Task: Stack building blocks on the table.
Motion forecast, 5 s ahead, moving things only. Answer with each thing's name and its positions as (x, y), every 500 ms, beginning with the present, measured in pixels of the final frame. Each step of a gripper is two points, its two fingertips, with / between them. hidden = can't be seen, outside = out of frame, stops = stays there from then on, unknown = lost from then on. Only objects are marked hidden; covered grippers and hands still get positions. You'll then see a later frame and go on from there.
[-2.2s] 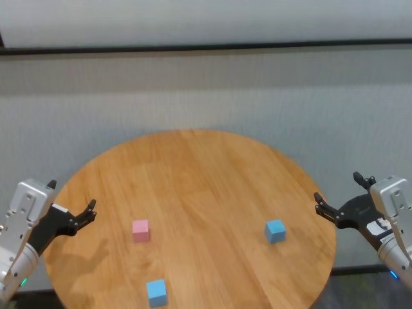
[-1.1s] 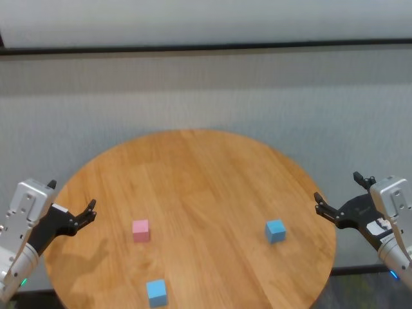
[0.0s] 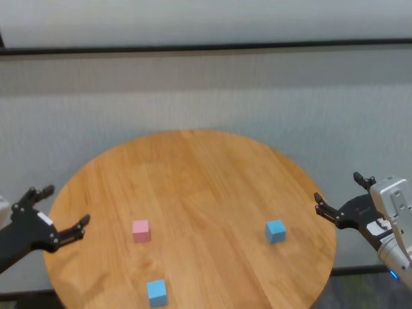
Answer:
robot's left gripper: (54, 179)/(88, 206) (76, 205)/(105, 237) (113, 240)/(136, 277) (136, 258)/(157, 299) (146, 267)/(166, 306) (151, 270)/(170, 308) (152, 261)/(170, 297) (152, 260)/(171, 294) (153, 264)/(171, 298) (153, 266)/(171, 299) (153, 267)/(171, 301)

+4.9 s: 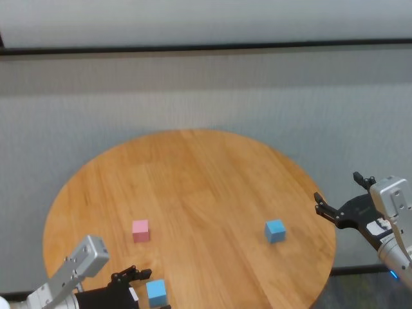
blue cube: (157, 294) (157, 294) (157, 293) (154, 288) (153, 274) (157, 245) (167, 222) (186, 226) (205, 230) (208, 228) (206, 225)
robot's left gripper: (153, 267)/(171, 300) (154, 269)/(171, 301) (156, 273)/(170, 300) (156, 274)/(166, 290) (154, 264)/(162, 277) (160, 237)/(170, 249) (160, 214)/(171, 224) (178, 215)/(189, 226) (201, 218)/(212, 228) (206, 218)/(216, 228) (204, 216)/(215, 225)

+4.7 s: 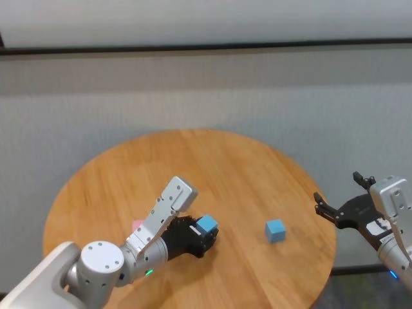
robot's left gripper: (205, 217)/(216, 226) (204, 216)/(214, 224) (202, 214)/(214, 224) (199, 207)/(218, 224) (188, 194)/(214, 218) (163, 190)/(190, 217) (142, 191)/(169, 220) stops
robot's right gripper: (317, 194)/(352, 176) (317, 194)/(352, 176) (317, 194)/(352, 176) (317, 194)/(353, 176) (317, 194)/(353, 176) (317, 194)/(353, 176) (317, 194)/(352, 176) (305, 195)/(341, 179) (286, 197)/(322, 188) (275, 205)/(310, 201) (268, 218)/(303, 214)

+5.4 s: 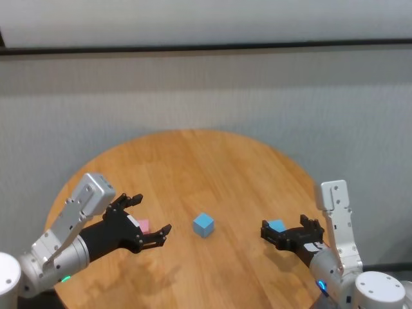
blue cube: (276, 231) (276, 231) (276, 231) (276, 231) (276, 231) (276, 231) (276, 231) (276, 228) (273, 220) (255, 202) (236, 202)
robot's right gripper: (265, 223)/(300, 219) (261, 226)/(296, 221) (260, 227)/(294, 223) (259, 228)/(293, 224) (258, 229)/(292, 225) (258, 229)/(292, 225) (261, 229)/(289, 226) (265, 229)/(283, 228) (264, 222)/(276, 220) (247, 206)/(258, 202) (228, 206)/(238, 200)

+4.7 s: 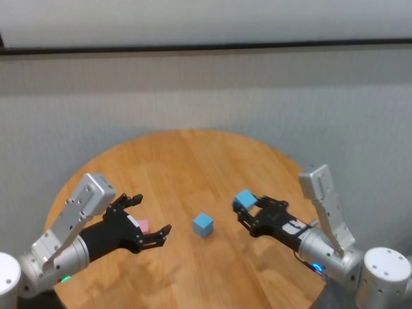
blue cube: (245, 201) (230, 203) (222, 209) (215, 210) (209, 210) (205, 212) stops
robot's right gripper: (238, 204)/(249, 199) (222, 208)/(232, 201) (213, 213)/(222, 206) (205, 212)/(213, 205) (199, 213)/(207, 206) (195, 216)/(204, 209) (195, 219)/(203, 212) (194, 219)/(203, 212) (193, 216)/(205, 206) (198, 197)/(220, 180) (229, 183)/(256, 166)

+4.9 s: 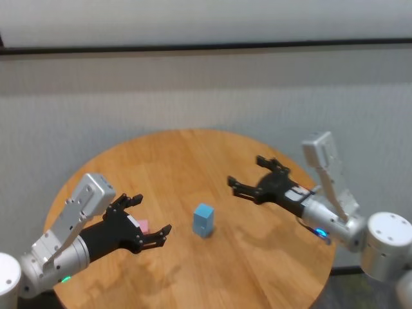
robot's left gripper: (142, 192)/(169, 220) (139, 192)/(166, 221) (132, 199)/(159, 226) (136, 201)/(164, 225) (138, 198)/(165, 221) (132, 202)/(160, 225) (130, 207)/(157, 229) (130, 211)/(157, 233) (131, 214)/(157, 235) (133, 216)/(157, 235) (137, 218)/(155, 232)
robot's right gripper: (222, 184)/(249, 166) (246, 188)/(274, 172) stops

